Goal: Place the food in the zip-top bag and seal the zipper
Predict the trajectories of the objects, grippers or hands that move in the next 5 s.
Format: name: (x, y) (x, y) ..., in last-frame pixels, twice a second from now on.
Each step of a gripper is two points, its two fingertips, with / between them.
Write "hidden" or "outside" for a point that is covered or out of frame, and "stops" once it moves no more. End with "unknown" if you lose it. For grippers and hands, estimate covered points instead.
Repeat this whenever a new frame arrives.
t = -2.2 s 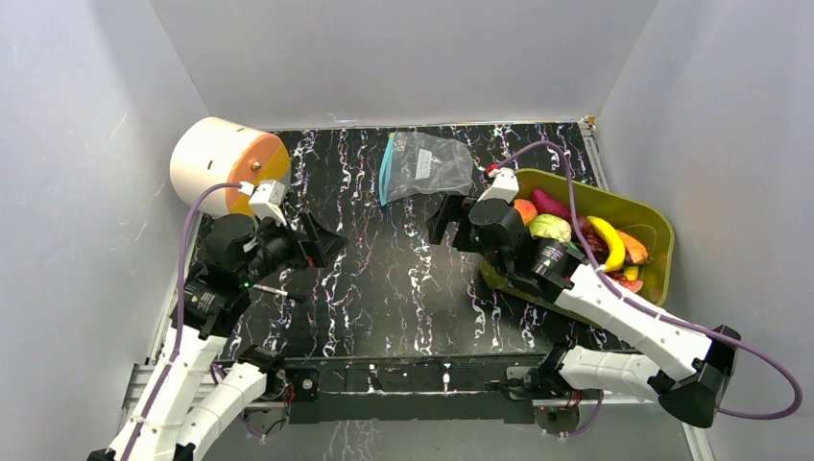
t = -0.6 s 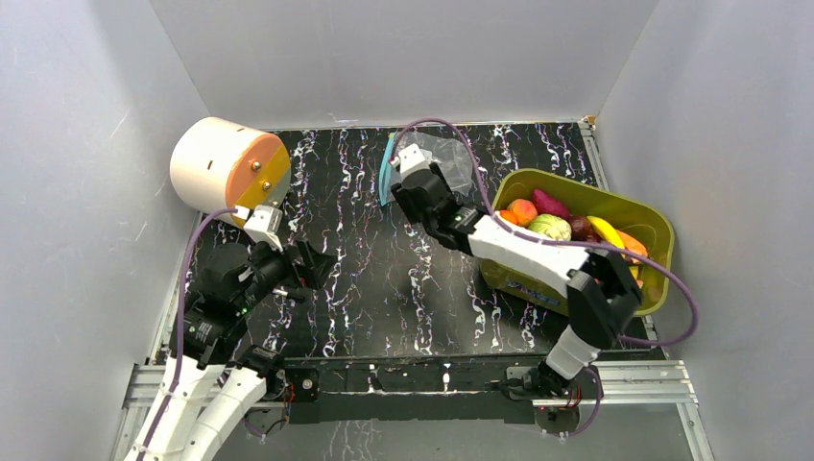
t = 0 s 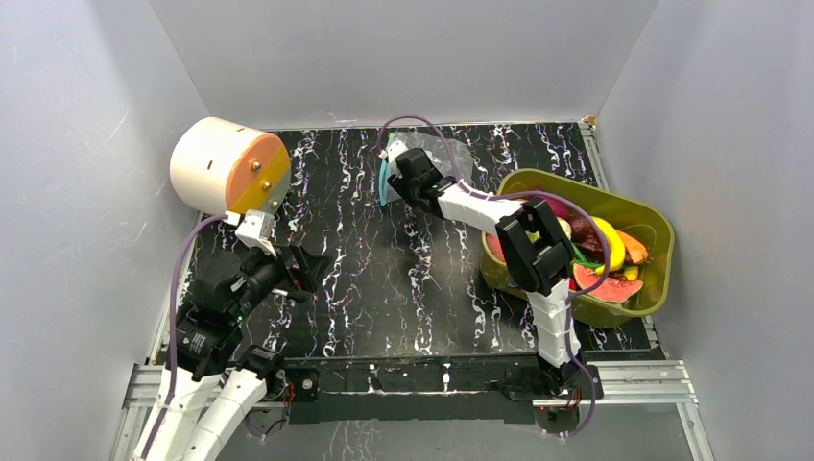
clear zip-top bag with blue zipper: (424, 167) (420, 163) (407, 171) (399, 195) (397, 228) (399, 263) (400, 287) (398, 294) (396, 301) (394, 305) (393, 298)
left gripper: (333, 259)/(313, 292) (333, 260)/(313, 294) (338, 263)/(317, 296) (331, 252)/(335, 284) (324, 243)/(343, 278) (323, 241)/(327, 291) (325, 246)/(321, 301) (331, 259)/(329, 305) (336, 273)/(337, 310) (350, 282)/(347, 305) (347, 275)/(346, 285)
right gripper: (388, 180)/(399, 199) (388, 183)/(397, 193) (395, 181)/(401, 187) (399, 200)/(405, 206) (403, 229)/(409, 235) (410, 261)/(415, 265) (413, 282)/(418, 285) (413, 287)/(418, 289) (412, 292)/(417, 294) (412, 294)/(418, 297) (410, 266)/(433, 283)

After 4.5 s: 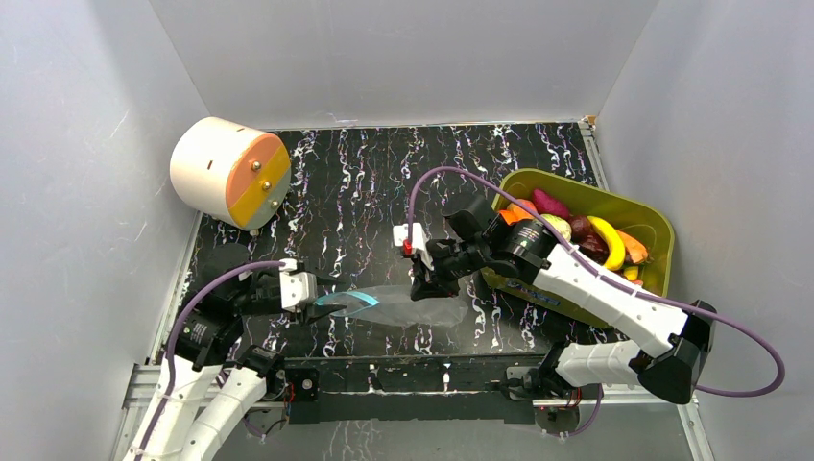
clear zip-top bag with blue zipper: (394, 306) (393, 299) (393, 287) (372, 264) (343, 242) (345, 238) (352, 238) (359, 238) (359, 237) (355, 235) (352, 235)
left gripper: (350, 283)/(347, 307) (347, 275)/(346, 287) (345, 261)/(345, 264) (337, 244)/(337, 246) (325, 230)/(325, 233) (326, 226)/(326, 228) (330, 223)/(330, 225) (334, 220)/(334, 222) (331, 221)/(331, 224) (327, 224)/(327, 227) (324, 227)/(324, 229)
right gripper: (412, 297)/(417, 298) (410, 268)/(432, 284) (412, 236)/(442, 266) (399, 227)/(423, 254) (379, 227)/(400, 246) (380, 225)/(395, 243) (383, 224)/(393, 241) (387, 222)/(391, 240) stops

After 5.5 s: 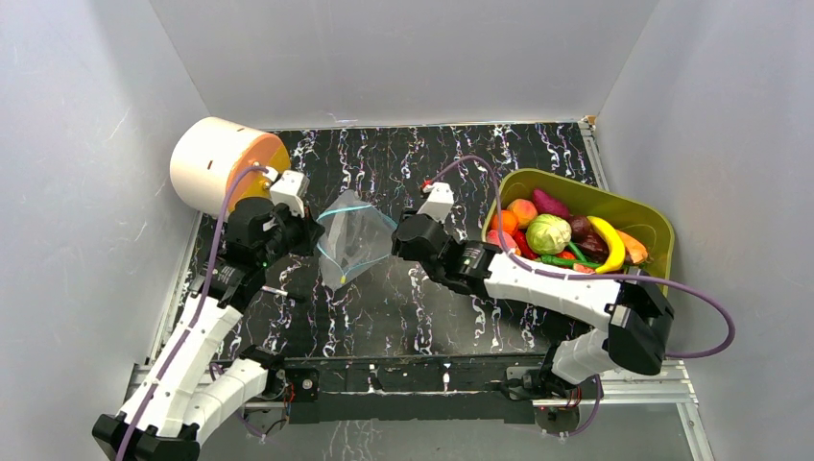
green cabbage: (549, 234) (549, 234) hidden hidden (548, 236) (548, 236) (548, 236) (547, 236) (547, 230) (544, 212) (524, 201)
left gripper: (324, 228)/(324, 230) (330, 238)/(330, 240) (332, 241)/(332, 243) (333, 243)/(333, 246) stops
right gripper: (393, 232)/(393, 246) (395, 229)/(406, 252) (455, 211)/(470, 236) (506, 200)/(525, 229) (525, 206)/(547, 240) (527, 212)/(551, 244) (526, 213)/(552, 245) (531, 215)/(552, 250) (533, 215)/(556, 246) (531, 205)/(556, 226) (515, 190)/(533, 211)

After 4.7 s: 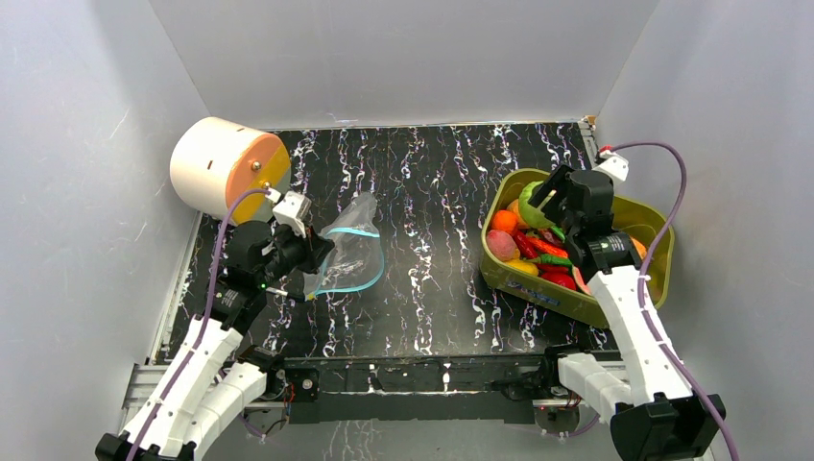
clear zip-top bag with blue zipper: (347, 250) (350, 252) (361, 240) (364, 239) (363, 245) (366, 247) (373, 245) (372, 251) (371, 256) (374, 254) (363, 251)
green cabbage: (542, 205) (515, 199) (424, 229) (388, 243) (386, 242) (390, 239) (394, 237) (391, 244) (386, 255) (377, 266) (361, 264)
left gripper: (334, 242)/(334, 245) (341, 239)/(341, 242) (353, 228)/(353, 230) (361, 226)/(361, 228) (366, 228)/(366, 230) (368, 227)/(368, 230) (368, 226)/(368, 228) (366, 229)/(366, 231) (365, 232)/(365, 234) (363, 231)/(363, 234) (359, 224)/(359, 227)
right gripper: (530, 200)/(553, 220) (507, 185)/(523, 207) (417, 221)/(442, 243) (378, 237)/(402, 259) (374, 237)/(393, 259) (377, 236)/(397, 259) (383, 236)/(404, 260) (379, 232)/(399, 255) (381, 231)/(399, 253) (399, 240)/(414, 261) (395, 257)/(408, 271)

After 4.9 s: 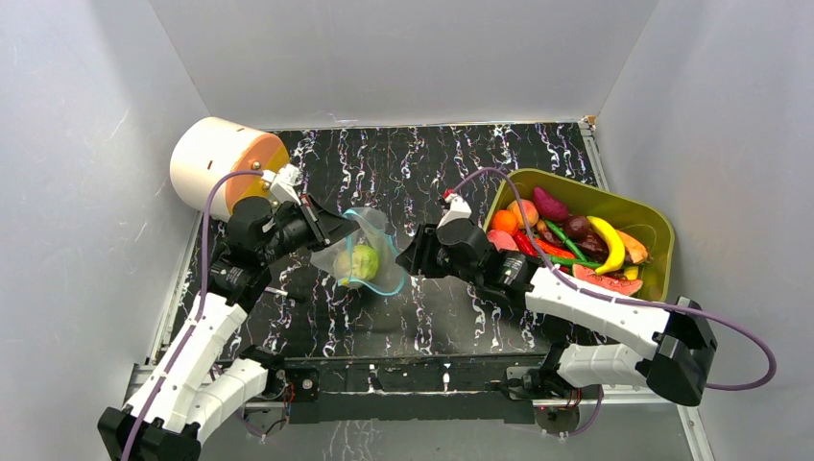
green cabbage: (357, 264) (371, 264) (364, 263) (341, 261) (347, 270) stops
left gripper: (360, 224)/(360, 227) (355, 225)/(355, 228) (349, 225)/(349, 228) (344, 225)/(344, 228) (348, 240)/(348, 242) (350, 245)/(350, 247) stops
right gripper: (396, 259)/(410, 274) (392, 251)/(405, 263) (390, 244)/(402, 256) (389, 238)/(399, 252) (390, 241)/(403, 260) (437, 220)/(449, 236) (496, 204)/(514, 218) (523, 202)/(551, 210) (524, 206)/(555, 204) (525, 208)/(552, 199) (524, 206)/(547, 197)

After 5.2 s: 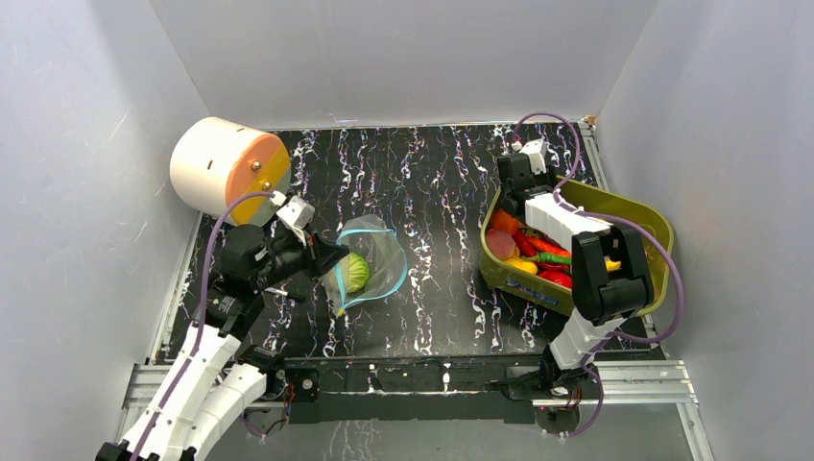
green cabbage: (348, 273) (348, 273) (350, 273) (350, 273) (349, 271) (349, 271) (355, 273) (365, 277) (369, 282) (364, 287) (362, 289)
purple sweet potato: hidden hidden hidden hidden (472, 185) (433, 212) (398, 243) (386, 261) (387, 266) (388, 271) (384, 276)
right gripper: (523, 205)/(544, 196) (519, 192)/(541, 185) (520, 183)/(542, 179) (511, 178)/(530, 183) (470, 173)/(485, 193) (429, 198)/(434, 218) (397, 226)/(394, 246) (384, 245)/(381, 267) (384, 254)/(383, 276) (384, 259)/(384, 282) (379, 265)/(383, 288)

